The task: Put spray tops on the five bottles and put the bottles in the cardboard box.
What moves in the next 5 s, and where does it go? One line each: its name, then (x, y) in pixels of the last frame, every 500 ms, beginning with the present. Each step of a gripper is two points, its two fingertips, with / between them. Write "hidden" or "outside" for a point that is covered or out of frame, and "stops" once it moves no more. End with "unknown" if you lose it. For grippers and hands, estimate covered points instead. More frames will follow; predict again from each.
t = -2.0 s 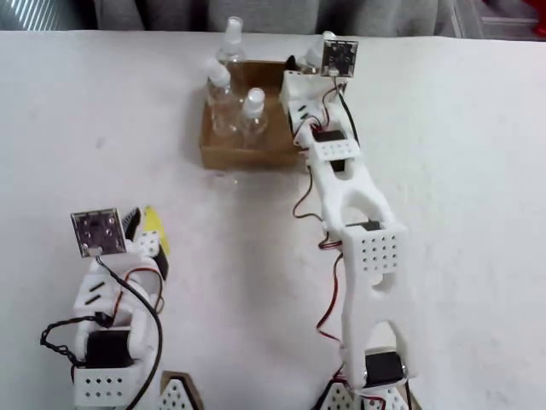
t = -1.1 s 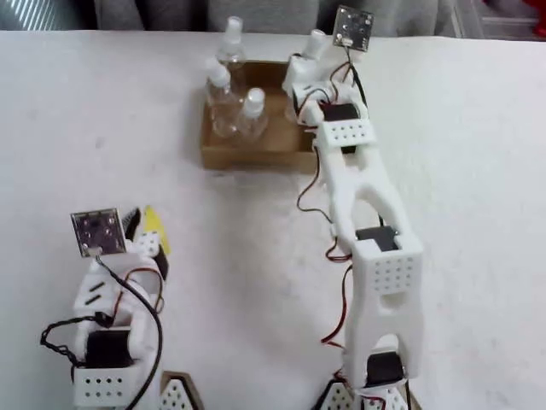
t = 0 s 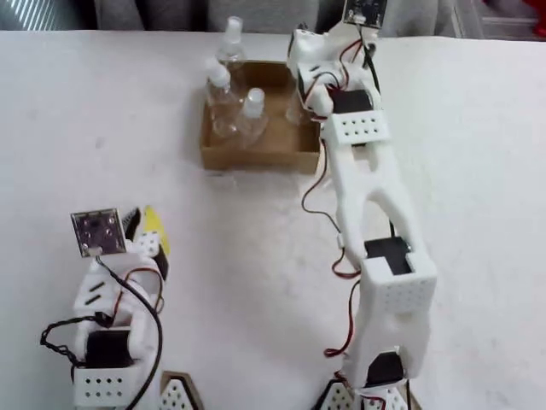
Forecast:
clear plastic bottle: (255, 181) (255, 181) (255, 181) (255, 181) (255, 181) (255, 181) (254, 194) (253, 202) (253, 202) (253, 202) (251, 212)
right gripper: (301, 41)/(339, 48) (307, 64)/(346, 67) (326, 115)/(363, 115) (302, 153)/(336, 149) (286, 176)/(319, 168) (285, 177)/(317, 169) (289, 186)/(320, 178) (293, 192)/(328, 184) (282, 181)/(315, 173) (282, 183)/(313, 174) (274, 221)/(301, 200)

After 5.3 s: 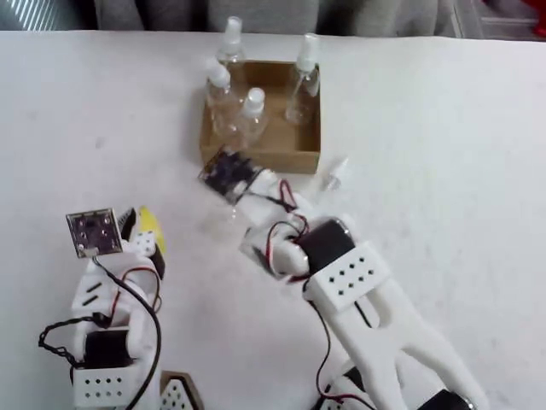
left gripper: (134, 208)/(143, 206) (134, 208)/(143, 206) (134, 208)/(143, 206) (134, 208)/(143, 206) (134, 208)/(143, 206) (134, 208)/(143, 206) (134, 208)/(143, 206) (134, 208)/(143, 206) (134, 208)/(143, 206) (139, 207)/(149, 206) (148, 206)/(158, 205)
right gripper: (270, 243)/(294, 215) (262, 241)/(269, 205) (247, 236)/(249, 195) (241, 239)/(243, 199) (242, 238)/(243, 201) (243, 236)/(243, 203) (244, 235)/(243, 204) (243, 231)/(242, 200) (254, 194)/(266, 167) (299, 189)/(322, 172) (361, 219)/(389, 213)

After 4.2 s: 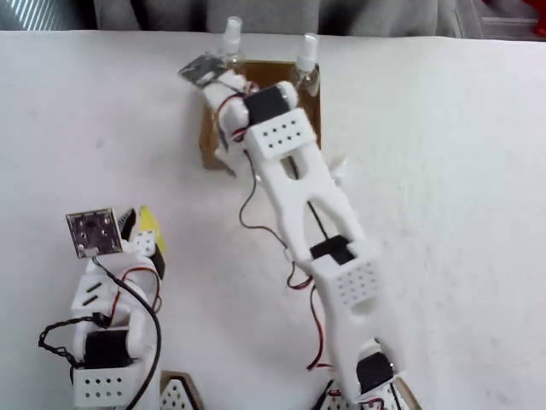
left gripper: (134, 208)/(143, 206) (143, 207)/(153, 205) (152, 206)/(162, 205) (194, 197)/(205, 199) (246, 189)/(261, 196) (301, 184)/(323, 200) (332, 177)/(359, 199) (328, 170)/(353, 191) (327, 170)/(347, 187) (333, 171)/(347, 184) (344, 168)/(357, 180)
right gripper: (262, 171)/(282, 148) (324, 201)/(349, 189) (385, 231)/(416, 229) (412, 261)/(442, 266) (422, 285)/(450, 292) (418, 296)/(446, 302) (415, 303)/(443, 307) stops

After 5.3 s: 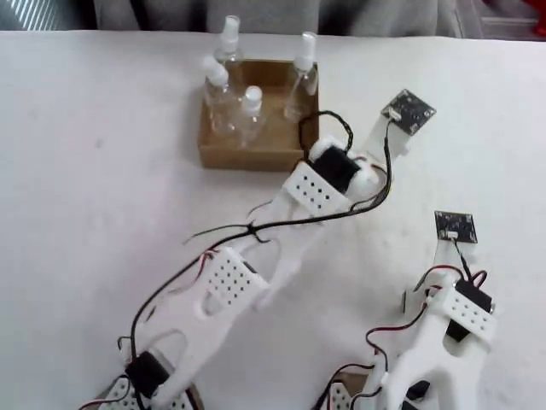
clear plastic bottle: hidden hidden hidden hidden hidden (314, 235) (281, 216) (267, 195) (261, 188) (256, 184) (247, 173)
white spray top with tube: hidden hidden (367, 101) (273, 108) (180, 116) (102, 117) (87, 89) (137, 52) (203, 28) (240, 18) (238, 17)
left gripper: (351, 167)/(363, 178) (355, 136)/(369, 148) (356, 99)/(375, 113) (261, 109)/(284, 117) (166, 120)/(193, 122) (87, 122)/(117, 119) (72, 89)/(106, 85) (123, 47)/(161, 47) (189, 18)/(227, 23) (227, 5)/(264, 11) (223, 6)/(262, 8)
right gripper: (415, 303)/(443, 307) (415, 303)/(443, 307) (415, 303)/(443, 307) (373, 279)/(403, 275) (331, 254)/(364, 243) (290, 232)/(324, 214) (254, 216)/(284, 196) (239, 193)/(269, 173) (233, 185)/(262, 165) (228, 181)/(258, 162) (219, 172)/(250, 151)

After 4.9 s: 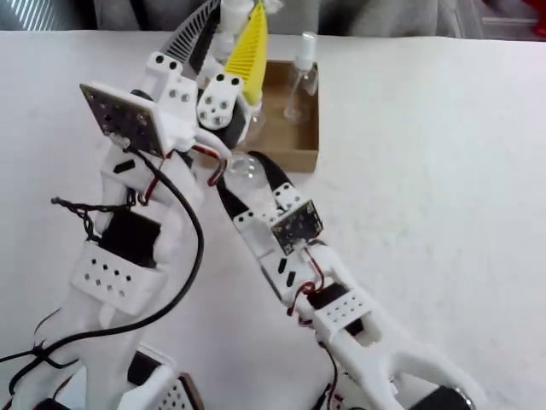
clear plastic bottle: (246, 173) (252, 171) (255, 171) (259, 172) (263, 170) (267, 168) (270, 166) (272, 165) (272, 165) (272, 165) (299, 149)
white spray top with tube: (235, 13) (249, 36) (251, 52) (254, 77) (255, 98) (255, 117) (255, 137) (256, 136) (258, 136) (258, 138) (293, 117)
left gripper: (220, 0)/(260, 1) (236, 30)/(270, 37) (238, 48)/(271, 53) (242, 77)/(273, 80) (243, 92)/(283, 101) (243, 103)/(294, 119) (244, 114)/(306, 138) (244, 113)/(310, 140) (242, 105)/(309, 136) (206, 112)/(277, 146) (156, 114)/(176, 118)
right gripper: (218, 173)/(248, 152) (222, 169)/(255, 147) (224, 170)/(259, 147) (231, 169)/(266, 147) (236, 166)/(270, 145) (240, 162)/(273, 142) (244, 159)/(276, 139) (245, 157)/(276, 139) (245, 156)/(276, 139) (245, 156)/(276, 141) (273, 134)/(311, 126)

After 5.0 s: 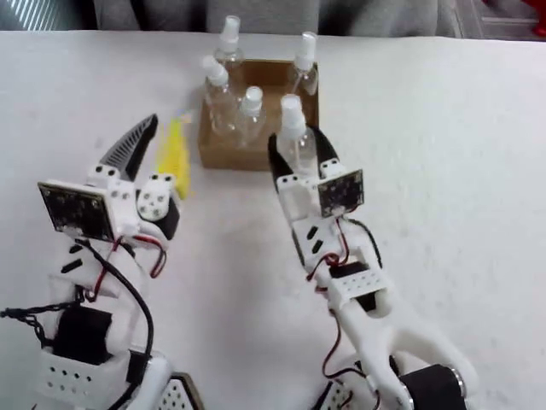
clear plastic bottle: (299, 149) (301, 131) (309, 112) (314, 97) (312, 101) (310, 105) (307, 109) (300, 113) (297, 115) stops
white spray top with tube: (293, 117) (298, 94) (314, 76) (327, 62) (322, 67) (318, 72) (312, 77) (305, 82) (302, 84) (299, 82) (298, 80)
left gripper: (156, 114)/(176, 118) (142, 157)/(146, 158) (145, 169)/(150, 169) (148, 178)/(153, 179) stops
right gripper: (273, 134)/(311, 126) (276, 114)/(313, 108) (285, 93)/(322, 92) (292, 78)/(328, 80) (291, 81)/(326, 83) (289, 84)/(324, 86) (287, 88)/(321, 89) (281, 95)/(315, 94) (278, 97)/(312, 97) (277, 96)/(311, 94) (276, 94)/(311, 92)

